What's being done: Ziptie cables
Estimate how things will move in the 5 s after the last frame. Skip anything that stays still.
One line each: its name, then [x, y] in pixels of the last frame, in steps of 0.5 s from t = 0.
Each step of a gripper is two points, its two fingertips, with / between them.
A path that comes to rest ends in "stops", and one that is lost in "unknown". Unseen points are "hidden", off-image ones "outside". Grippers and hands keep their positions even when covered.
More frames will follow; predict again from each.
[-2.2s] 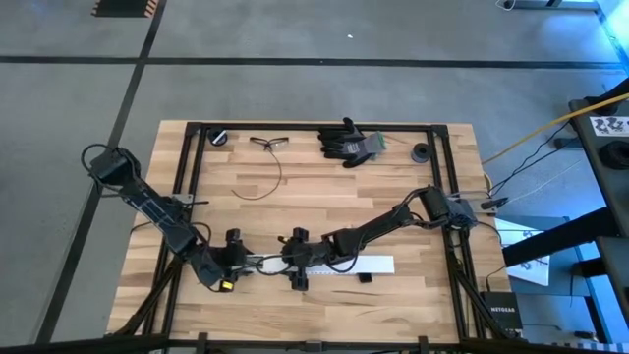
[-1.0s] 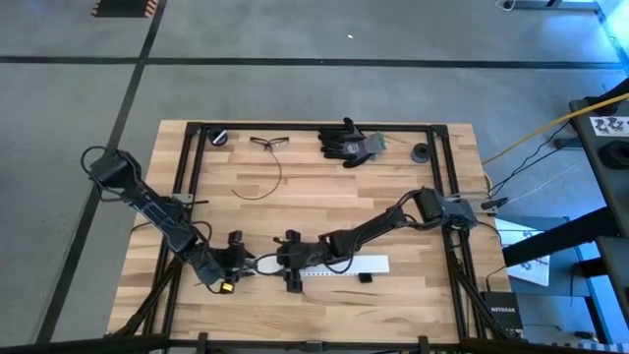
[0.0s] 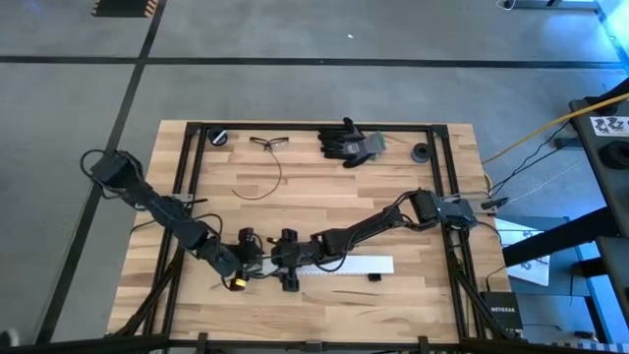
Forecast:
robot's left gripper: [266, 256]/[264, 274] [254, 253]/[253, 271] [257, 255]/[255, 269] [257, 256]/[256, 269] [257, 256]/[256, 269] [257, 255]/[256, 268] [253, 255]/[250, 273] [246, 255]/[245, 272] [246, 254]/[244, 270] [252, 253]/[251, 269] [256, 252]/[256, 267]

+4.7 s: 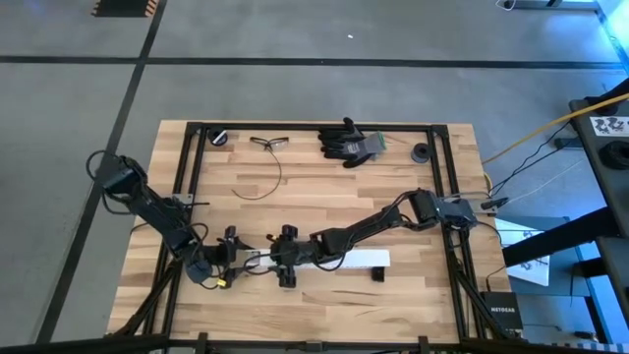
white slotted cable duct: [323, 259] [326, 257] [324, 257] [323, 257] [322, 257] [320, 257] [316, 256] [308, 256] [307, 256] [306, 261] [306, 266]
black zip tie: [250, 265] [250, 265] [248, 267] [246, 269] [244, 270] [243, 270] [244, 271] [246, 274] [247, 275] [242, 275] [235, 275]
robot's right gripper: [269, 267]/[270, 250] [273, 267]/[274, 253] [269, 265]/[270, 252] [266, 266]/[267, 252] [281, 270]/[282, 250] [288, 262]/[288, 248] [278, 263]/[279, 249] [268, 264]/[269, 250] [266, 265]/[267, 251] [274, 268]/[275, 250] [284, 265]/[284, 242]

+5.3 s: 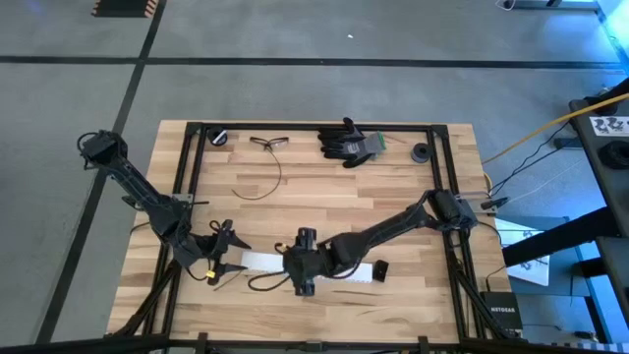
white slotted cable duct: [307, 266] [308, 250] [308, 242] stops
black zip tie: [234, 276] [234, 266] stops
robot's left gripper: [251, 249]/[248, 267] [251, 249]/[248, 267] [252, 239]/[250, 258] [263, 200]/[263, 202] [243, 183]/[243, 184] [245, 186]/[245, 187] [243, 190]/[243, 191] [243, 196]/[243, 197] stops
robot's right gripper: [290, 273]/[291, 251] [298, 251]/[299, 229] [297, 240]/[297, 218] [316, 211]/[316, 203] [356, 207]/[357, 205] [366, 210]/[365, 207] [383, 199]/[383, 196] [383, 203]/[383, 200] [384, 203]/[384, 200] [388, 200]/[388, 197] [388, 200]/[388, 197]

